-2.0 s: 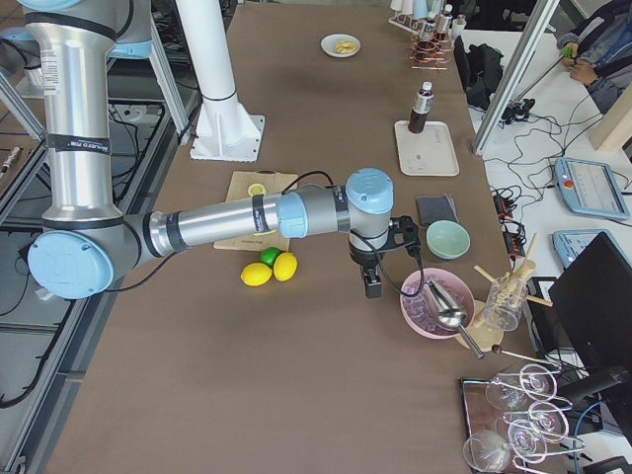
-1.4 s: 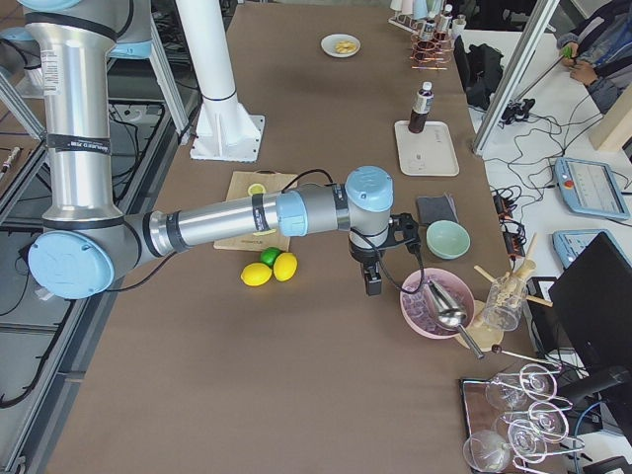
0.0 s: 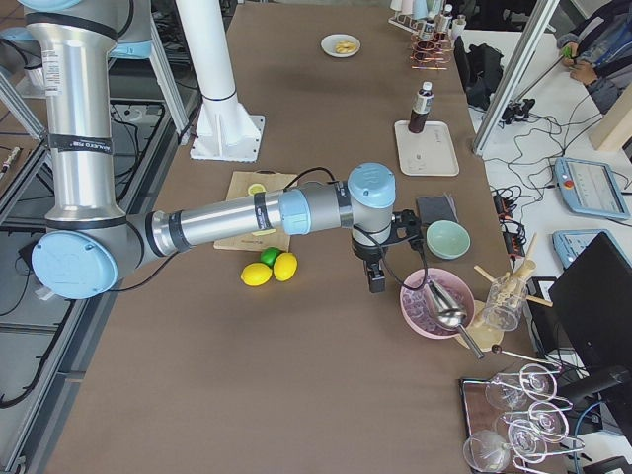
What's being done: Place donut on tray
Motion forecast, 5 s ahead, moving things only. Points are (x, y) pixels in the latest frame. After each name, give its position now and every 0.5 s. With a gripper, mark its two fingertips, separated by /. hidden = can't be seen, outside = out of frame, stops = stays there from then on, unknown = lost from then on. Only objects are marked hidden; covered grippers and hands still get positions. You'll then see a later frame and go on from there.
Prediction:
left gripper: outside outside outside outside (352, 20)/(352, 17) (351, 27)/(351, 24) (350, 34)/(350, 30) (348, 40)/(349, 36) stops

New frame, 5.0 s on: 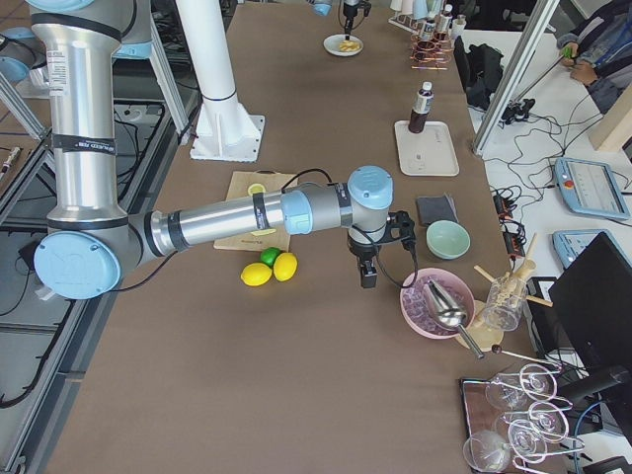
white plate: (344, 45) (343, 49) (355, 52) (366, 60) (366, 79) (364, 90) (361, 102) (359, 103) (356, 101) stops
golden twisted donut: (349, 46) (349, 51) (362, 54) (372, 56) hidden hidden (366, 106) (365, 103) (362, 102) stops
left gripper: (348, 40)/(348, 39) (347, 42)/(347, 40) (357, 43)/(357, 41) (365, 49)/(365, 47) (363, 69)/(363, 67) (358, 80)/(358, 78) (353, 90)/(353, 88) (350, 91)/(350, 89) (348, 89)/(348, 87) stops
right gripper: (368, 287)/(368, 280) (368, 283)/(368, 276) (377, 247)/(377, 240) (379, 204)/(379, 197) (364, 157)/(365, 153) (349, 144)/(348, 139) (334, 130)/(331, 125) (330, 126)/(326, 121) (333, 124)/(328, 121) (336, 123)/(330, 119) (338, 121)/(332, 117)

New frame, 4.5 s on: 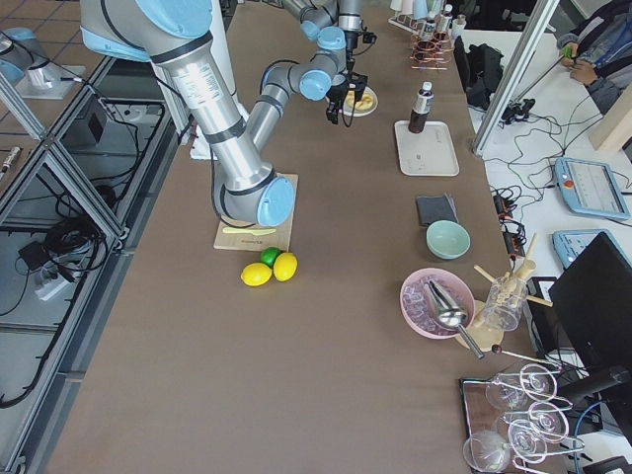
white plate: (354, 100) (352, 100) (351, 100) (350, 101) (358, 106) (367, 112) (389, 124) (416, 138) (423, 142) (430, 147) (433, 149)
golden twisted donut: (359, 101) (358, 101) (357, 101) (357, 102) (366, 107) (375, 113) (397, 126) (425, 143) (431, 146) (437, 150) (440, 152)
left gripper: (347, 88)/(347, 86) (345, 88)/(347, 86) (344, 88)/(347, 85) (343, 88)/(347, 85) (344, 77)/(350, 75) (346, 67)/(353, 65) (341, 54)/(350, 53) (334, 41)/(343, 41) stops
right gripper: (336, 123)/(330, 119) (338, 121)/(332, 117) (340, 119)/(334, 115) (342, 117)/(337, 113) (349, 121)/(345, 118) (357, 126)/(353, 123) (378, 137)/(374, 134) (405, 151)/(401, 148) (409, 155)/(405, 152) (413, 159)/(409, 157) (415, 159)/(411, 156)

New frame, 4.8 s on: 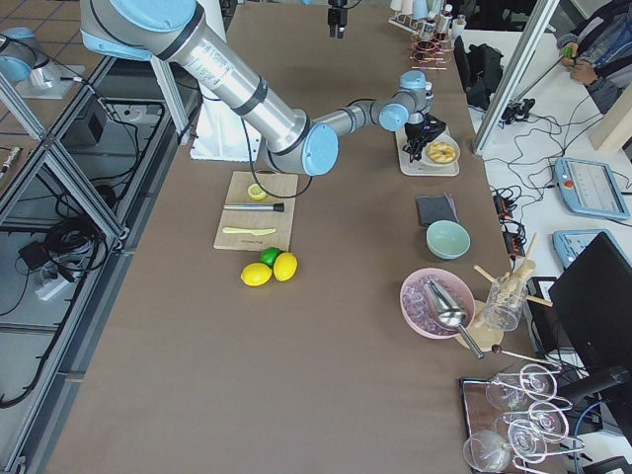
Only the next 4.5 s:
right gripper: (415, 161)/(411, 159) (416, 156)/(411, 153) (417, 150)/(411, 146) (418, 145)/(412, 140) (410, 171)/(408, 166) (403, 197)/(403, 192) (395, 223)/(399, 217) (384, 251)/(387, 245) (374, 279)/(375, 273) (363, 307)/(363, 300)

